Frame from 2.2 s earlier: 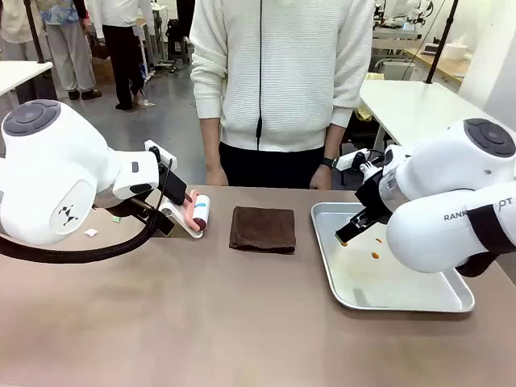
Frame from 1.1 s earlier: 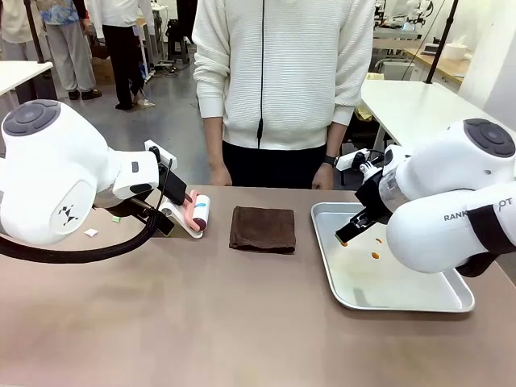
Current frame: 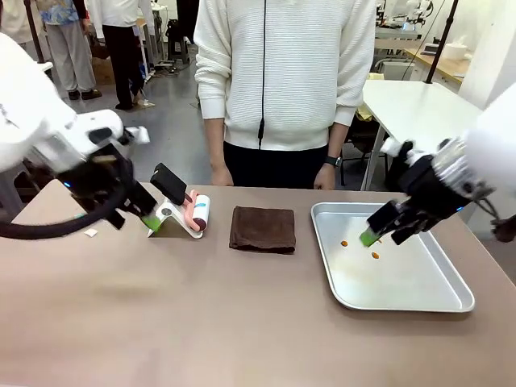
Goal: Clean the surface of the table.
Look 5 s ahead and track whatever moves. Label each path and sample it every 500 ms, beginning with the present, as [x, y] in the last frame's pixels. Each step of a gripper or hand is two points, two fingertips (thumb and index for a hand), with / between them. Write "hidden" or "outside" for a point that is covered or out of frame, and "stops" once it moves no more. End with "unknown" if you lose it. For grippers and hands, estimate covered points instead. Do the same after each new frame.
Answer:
robot's left gripper: [157, 228]/[124, 226] [46, 144]/[26, 170] outside outside outside outside [61, 144]/[40, 167] [123, 162]/[98, 176] [146, 169]/[121, 181] stops
robot's right gripper: [394, 240]/[364, 240] [481, 183]/[463, 153] outside outside outside outside outside/[496, 172] [400, 198]/[370, 182] [335, 241]/[308, 225] [324, 226]/[297, 206] [324, 227]/[296, 207]

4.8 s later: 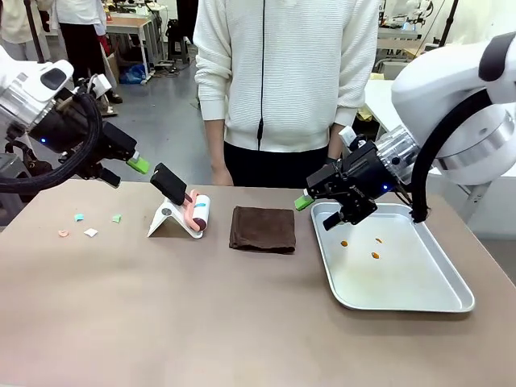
pink lint roller with black handle: [184, 200] [184, 200] [184, 200] [184, 200] [184, 200] [184, 200] [184, 200] [184, 200] [186, 195] [188, 176] [132, 170]
brown cloth: [263, 230] [263, 230] [263, 230] [263, 230] [263, 230] [263, 230] [262, 230] [261, 230] [259, 229] [272, 209] [338, 207]
robot's left gripper: [148, 172]/[122, 184] [161, 173]/[135, 188] [171, 179]/[143, 195] [172, 178]/[145, 196] [178, 176]/[153, 194] [178, 178]/[157, 193] [178, 180]/[163, 190] [175, 183]/[169, 187] [175, 181]/[170, 185] [177, 161]/[173, 166] [148, 129]/[145, 138]
robot's right gripper: [323, 227]/[297, 207] [313, 217]/[284, 199] [299, 216]/[271, 199] [297, 228]/[270, 211] [300, 233]/[272, 218] [298, 233]/[272, 219] [286, 232]/[269, 222] [277, 230]/[274, 228] [274, 226]/[272, 225] [271, 189]/[270, 187] [313, 177]/[313, 174]

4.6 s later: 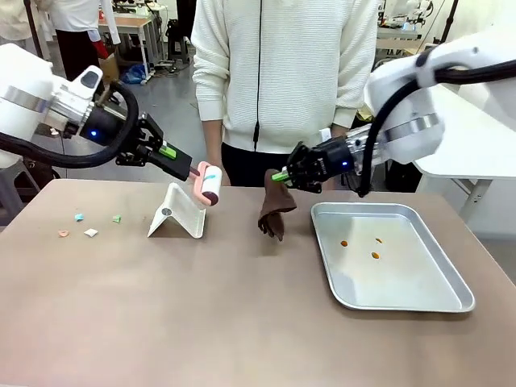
pink lint roller with black handle: [189, 172] [117, 170] [46, 168] [2, 172] [0, 179] [0, 179] [0, 179] [0, 182] [0, 188] [1, 199] [5, 214]
brown cloth: [276, 205] [354, 207] [431, 209] [484, 214] [492, 219] stops
hand on the left: [228, 187]/[223, 196] [228, 186]/[223, 195] [228, 185]/[223, 194] [228, 185]/[223, 193] [228, 185]/[223, 193] [229, 184]/[224, 190] [202, 170]/[183, 170] [157, 152]/[119, 150] [155, 152]/[117, 149] stops
robot's left gripper: [176, 157]/[171, 163] [131, 124]/[130, 133] outside outside outside outside outside outside outside outside outside
robot's right gripper: [275, 182]/[274, 180] [327, 179]/[327, 177] [441, 171]/[442, 168] [511, 196]/[513, 193] stops

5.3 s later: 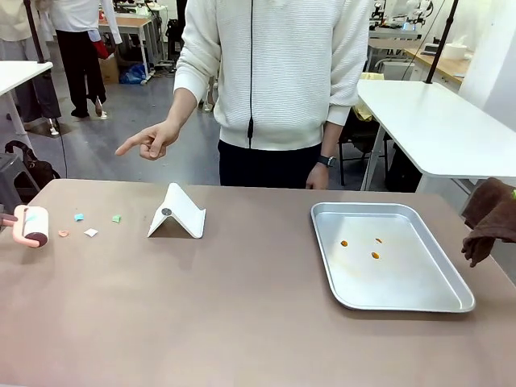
pink lint roller with black handle: [7, 223] [20, 227] [34, 223] [58, 217] [78, 213] [98, 209] [103, 207] [75, 181] [29, 148] [12, 152] [4, 166]
blue paper scrap: [79, 217] [79, 217] [79, 217] hidden [104, 198] hidden hidden [110, 168] [74, 134] [48, 133] [26, 143]
pink paper scrap: [64, 233] [64, 233] hidden [84, 211] hidden hidden hidden hidden hidden hidden hidden
hand on the left: [153, 156]/[116, 153] [151, 160]/[115, 160] [196, 172]/[195, 174] [203, 183]/[200, 190] [200, 187]/[195, 195] [202, 186]/[196, 195] [208, 185]/[203, 194] [222, 186]/[216, 195] stops
robot's left gripper: outside outside [5, 213]/[2, 220] [34, 208]/[30, 216] [57, 205]/[53, 213] [81, 200]/[76, 207] [88, 197]/[83, 204] [58, 173]/[56, 181] outside outside outside

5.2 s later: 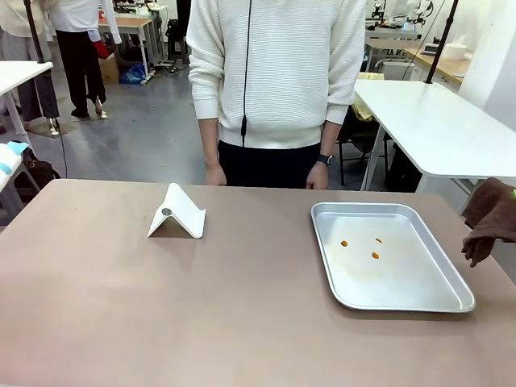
brown cloth: [493, 218] [492, 218] [490, 219] [465, 224] [433, 231] [401, 237] [392, 238] [381, 238] [360, 245] [352, 252] [371, 253]
robot's right gripper: [511, 198]/[514, 196] [511, 198]/[514, 196] [510, 199]/[513, 196] [457, 192]/[457, 189] [422, 205]/[421, 203] [404, 223]/[403, 222] [387, 233]/[385, 232] [372, 234]/[370, 233] [346, 243]/[345, 242] [340, 250]/[339, 249] [357, 254]/[356, 254]

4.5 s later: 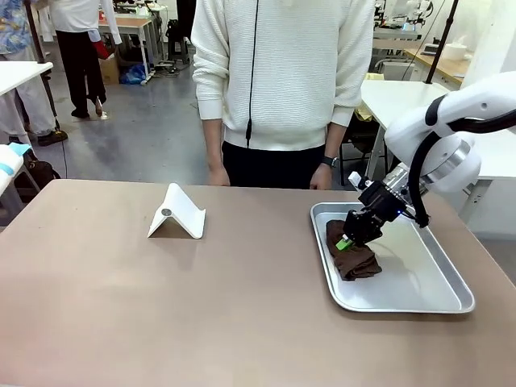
pink lint roller with black handle: [0, 172] [0, 172] [0, 172] [0, 172] [0, 172] [0, 172] [0, 172] [0, 172] [0, 171] [0, 171] [45, 161]
brown cloth: [352, 252] [371, 253] [384, 247] [390, 230] [421, 214] [461, 205] [466, 212] [467, 211] [465, 210] [462, 210] [393, 188]
blue paper scrap: [19, 148] [19, 148] [19, 148] [19, 148] [19, 148] [19, 148] [19, 148] [20, 148] [23, 147] [26, 146] [95, 141]
robot's right gripper: [340, 250]/[339, 249] [357, 254]/[356, 254] [380, 248]/[379, 247] [393, 215]/[393, 213] [425, 190]/[426, 188] [481, 184]/[482, 181] [480, 191]/[481, 189] [481, 191]/[482, 188] [481, 191]/[482, 188] [479, 191]/[480, 188] [402, 156]/[403, 153]

